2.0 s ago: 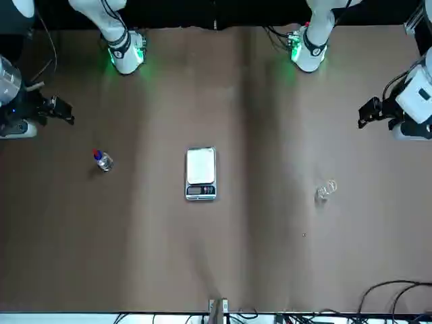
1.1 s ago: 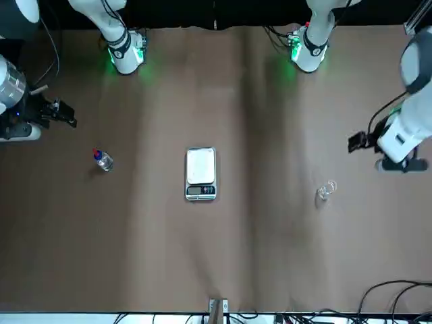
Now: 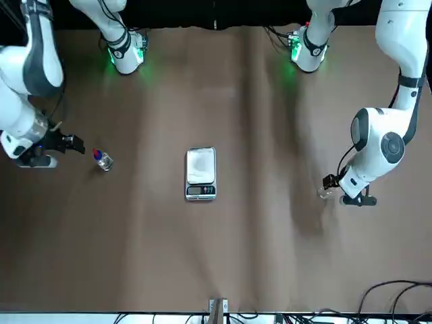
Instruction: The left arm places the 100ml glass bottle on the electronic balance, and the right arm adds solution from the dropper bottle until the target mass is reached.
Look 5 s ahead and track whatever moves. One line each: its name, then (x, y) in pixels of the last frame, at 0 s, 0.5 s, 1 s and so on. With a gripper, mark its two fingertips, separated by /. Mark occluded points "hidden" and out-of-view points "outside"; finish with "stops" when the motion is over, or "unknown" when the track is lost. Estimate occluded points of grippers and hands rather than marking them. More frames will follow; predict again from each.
clear glass bottle: (327, 190) (327, 190) (327, 190) (329, 192) (326, 189) (299, 182) hidden hidden hidden (203, 163) (200, 161)
left gripper: (84, 154)/(84, 147) (91, 156)/(91, 148) (95, 155)/(96, 148) stops
right gripper: (324, 182)/(325, 190) (320, 182)/(322, 190) (322, 182)/(323, 190) (323, 183)/(325, 191) (319, 181)/(321, 189) (291, 174)/(293, 183) (252, 168)/(254, 177) (228, 163)/(231, 171) (213, 157)/(216, 165) (200, 157)/(205, 163) (196, 154)/(201, 160)

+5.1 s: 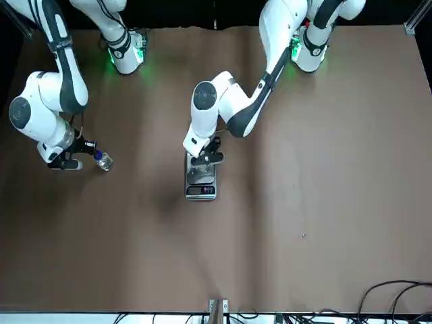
dropper with red bulb: (98, 155) (98, 155) (96, 154) (95, 153) (93, 152) (89, 148) (85, 145) (83, 141) (83, 139) (90, 137) (103, 137)
left gripper: (95, 154)/(96, 150) (95, 154)/(96, 150) (92, 153)/(93, 149) (90, 152)/(91, 148) (87, 150)/(88, 146) (83, 146)/(84, 142) (79, 143)/(80, 139) (76, 140)/(77, 135) (77, 138)/(78, 133) (84, 137)/(86, 132) (97, 136)/(98, 132)
right gripper: (195, 153)/(200, 159) (196, 159)/(202, 164) (205, 168)/(211, 175) (215, 177)/(220, 186) (233, 186)/(237, 197) (292, 182)/(295, 192) (333, 160)/(335, 170) (353, 139)/(355, 148) (355, 132)/(356, 140) (350, 133)/(351, 141) (347, 133)/(348, 141)

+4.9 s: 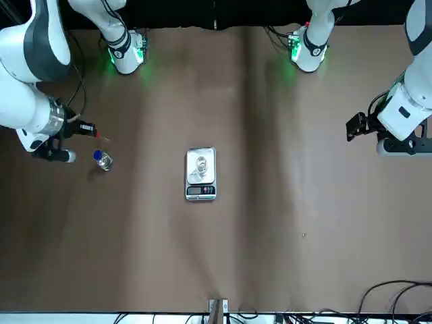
dropper with red bulb: (101, 137) (112, 138) (123, 138) (135, 139) (151, 142) (167, 147) (181, 150) (192, 153) (197, 154) (200, 155) (200, 155)
left gripper: (95, 136)/(97, 132) (107, 136)/(108, 132) (118, 136)/(120, 133) (130, 137)/(133, 133) (146, 140)/(149, 136) (163, 143)/(166, 140) (177, 145)/(180, 143) (189, 148)/(192, 145) (194, 150)/(198, 148) (197, 152)/(201, 150) (198, 153)/(202, 151)

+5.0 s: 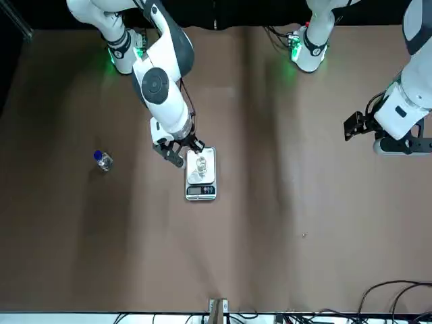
dropper with red bulb: (200, 155) (200, 155) (200, 155) (200, 155) (198, 157) (189, 153) (141, 143) (108, 140) (93, 140) (88, 143) (84, 146)
left gripper: (198, 153)/(202, 151) (198, 153)/(202, 151) (198, 153)/(202, 151) (198, 153)/(202, 151) (195, 155)/(199, 153) (185, 149)/(189, 146) (134, 140)/(137, 136) (100, 137)/(103, 133) (85, 138)/(88, 134) (80, 141)/(83, 137) (76, 144)/(78, 140)

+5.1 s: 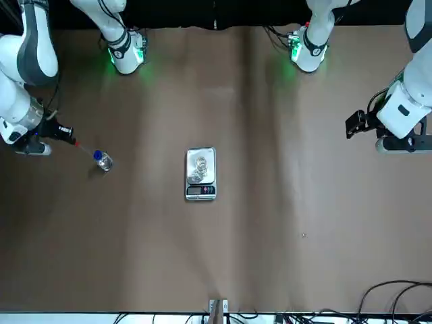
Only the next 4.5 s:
dropper with red bulb: (82, 147) (85, 147) (87, 147) (88, 149) (90, 150) (92, 152) (93, 153) (95, 154) stops
left gripper: (74, 144)/(76, 140) (77, 143)/(79, 139) (80, 145)/(82, 140) (81, 147)/(83, 142) (84, 148)/(86, 143) (86, 151)/(87, 146) (87, 152)/(89, 147) (88, 152)/(90, 146) (88, 150)/(90, 143) (85, 136)/(86, 129)

